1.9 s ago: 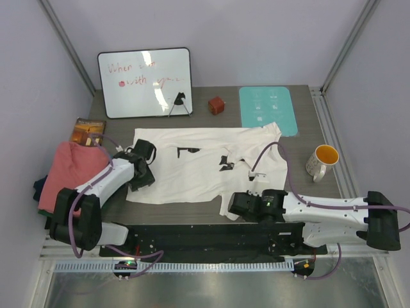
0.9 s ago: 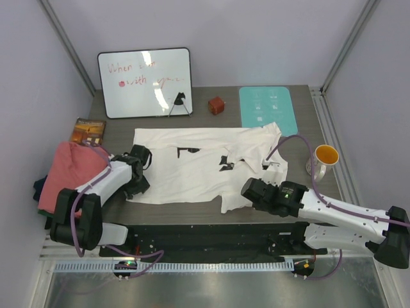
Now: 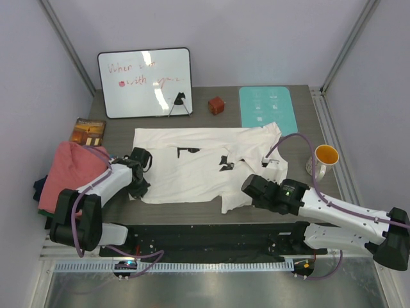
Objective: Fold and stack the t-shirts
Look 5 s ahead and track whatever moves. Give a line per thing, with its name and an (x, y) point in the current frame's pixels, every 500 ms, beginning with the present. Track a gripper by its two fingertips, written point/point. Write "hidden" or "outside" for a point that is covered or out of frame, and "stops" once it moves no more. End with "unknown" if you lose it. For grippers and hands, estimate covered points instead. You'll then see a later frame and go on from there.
white t-shirt: (211, 164) (210, 163) (208, 160) (209, 154) (208, 152) (208, 151) (208, 150) stops
robot's left gripper: (140, 197)/(140, 196) (137, 192)/(137, 192) (138, 182)/(138, 182) (140, 163)/(140, 163) (142, 152)/(142, 152) (143, 152)/(143, 152) (143, 145)/(143, 145) (144, 149)/(144, 149) (137, 147)/(147, 146) (126, 145)/(140, 143) (128, 137)/(140, 134)
robot's right gripper: (256, 199)/(256, 199) (261, 186)/(261, 186) (261, 166)/(261, 166) (263, 149)/(263, 149) (263, 138)/(263, 138) (262, 132)/(262, 132) (265, 126)/(265, 126) (265, 126)/(265, 126) (262, 123)/(262, 123) (256, 121)/(262, 122) (255, 125)/(262, 126)

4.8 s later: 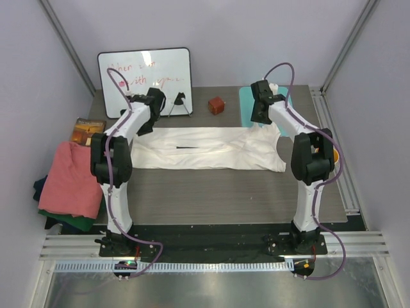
robot's left gripper: (124, 137)/(137, 135) (155, 147)/(165, 146) (166, 154)/(171, 154) (167, 155)/(172, 154) (167, 155)/(172, 154) (160, 154)/(172, 154) (157, 156)/(169, 155) (149, 156)/(160, 155) (152, 154)/(161, 153) (148, 148)/(157, 146) (148, 142)/(157, 140)
robot's right gripper: (257, 121)/(263, 122) (252, 143)/(258, 144) (246, 140)/(251, 141) (241, 137)/(246, 138) (237, 129)/(241, 130) (231, 114)/(235, 115) (247, 136)/(251, 136) (247, 149)/(250, 150) (247, 151)/(250, 152) (247, 150)/(249, 151) (247, 148)/(248, 148)

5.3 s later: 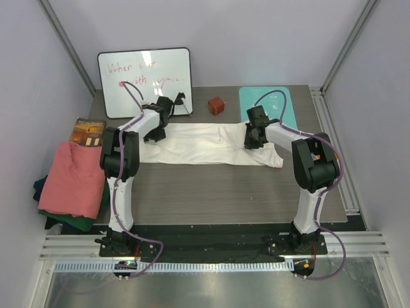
white t-shirt: (207, 143) (208, 145) (212, 148) (211, 151) (214, 153) (218, 154) (220, 154) (221, 155) (224, 158) (227, 159) (231, 161)
robot's left gripper: (146, 142)/(155, 141) (142, 150)/(151, 148) (156, 159)/(164, 159) (164, 170)/(172, 172) (174, 179)/(181, 183) (183, 183)/(190, 188) (189, 185)/(195, 190) (189, 186)/(195, 191) (195, 193)/(201, 198) (206, 194)/(212, 200) (211, 195)/(219, 202)
robot's right gripper: (247, 148)/(248, 148) (250, 147)/(253, 147) (254, 147)/(255, 147) (250, 138)/(250, 138) (247, 124)/(251, 125) (250, 121)/(256, 122) (261, 115)/(268, 116) (260, 127)/(266, 129) (258, 120)/(265, 121) (257, 114)/(264, 116) (259, 106)/(268, 110)

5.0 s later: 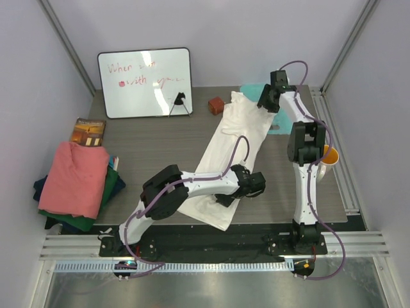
white t-shirt: (230, 161) (238, 162) (238, 162) (238, 162) (238, 162) (238, 162) (237, 162) (236, 162) (235, 163) (236, 161) (238, 155)
robot's left gripper: (211, 195)/(218, 202) (231, 192)/(242, 200) (181, 169)/(197, 170) (194, 187)/(209, 188) (197, 198)/(211, 198) (200, 198)/(213, 199) (200, 199)/(213, 199) (210, 200)/(214, 200) (204, 202)/(204, 202) (204, 194)/(204, 194) (206, 184)/(206, 184)
robot's right gripper: (259, 108)/(267, 111) (273, 85)/(283, 89) (269, 152)/(277, 156) (248, 186)/(257, 189) (249, 201)/(258, 204) (248, 208)/(259, 212) (234, 214)/(244, 217) (231, 216)/(234, 217) (239, 217)/(239, 217) (242, 209)/(242, 209) (243, 195)/(243, 195)

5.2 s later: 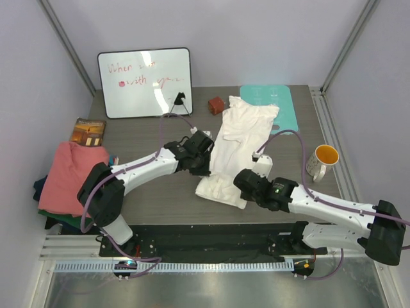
white t-shirt: (239, 152) (242, 143) (242, 138) stops
robot's left gripper: (208, 174)/(208, 174) (214, 154)/(214, 154) (221, 140)/(221, 140) (217, 143)/(221, 143) (209, 142)/(218, 141) (204, 147)/(214, 146) (208, 153)/(214, 152) (211, 154)/(211, 154) (219, 132)/(219, 132) (224, 129)/(224, 129) (227, 129)/(228, 129)
robot's right gripper: (244, 190)/(244, 190) (249, 172)/(249, 172) (251, 162)/(252, 162) (250, 160)/(255, 161) (249, 157)/(257, 159) (249, 161)/(259, 163) (247, 167)/(256, 168) (249, 168)/(252, 169) (248, 152)/(253, 153) (258, 146)/(261, 147) (257, 147)/(263, 148)

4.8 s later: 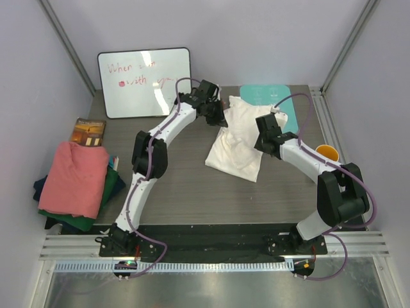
robot's left gripper: (227, 126)/(227, 126) (225, 136)/(226, 136) (226, 137)/(227, 137) (225, 137)/(226, 137) (225, 138)/(226, 138) (224, 138)/(225, 137) (222, 133)/(223, 133) (219, 123)/(225, 121) (209, 134)/(215, 132) (210, 155)/(216, 154) (211, 160)/(216, 159)
robot's right gripper: (260, 146)/(264, 147) (251, 157)/(259, 160) (240, 164)/(247, 166) (241, 166)/(241, 167) (247, 158)/(248, 158) (255, 148)/(255, 148) (260, 138)/(260, 138) (263, 133)/(263, 133) (261, 133)/(268, 138) (264, 129)/(275, 135) (255, 157)/(264, 161)

